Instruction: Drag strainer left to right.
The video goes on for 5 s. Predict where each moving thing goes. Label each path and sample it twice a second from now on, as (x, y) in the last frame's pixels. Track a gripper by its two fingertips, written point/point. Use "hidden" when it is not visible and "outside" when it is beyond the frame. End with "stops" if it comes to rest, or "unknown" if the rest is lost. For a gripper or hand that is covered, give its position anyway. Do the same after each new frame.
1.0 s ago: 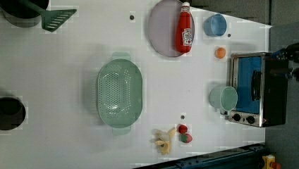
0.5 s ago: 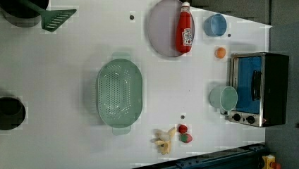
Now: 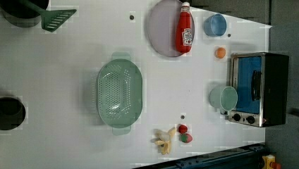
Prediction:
green oval strainer: (120, 93) (120, 93) (120, 93) (120, 93) (124, 94) (132, 92) (142, 92) (156, 92) (171, 87) (182, 86) (197, 89)
black two-finger gripper: outside (173, 108)/(194, 125) (133, 96)/(145, 118) (125, 87)/(132, 109) (125, 89)/(131, 110) (135, 85)/(140, 105) (145, 84)/(149, 105) (157, 84)/(159, 105) (172, 80)/(173, 100) (180, 80)/(182, 99) (193, 82)/(195, 101)

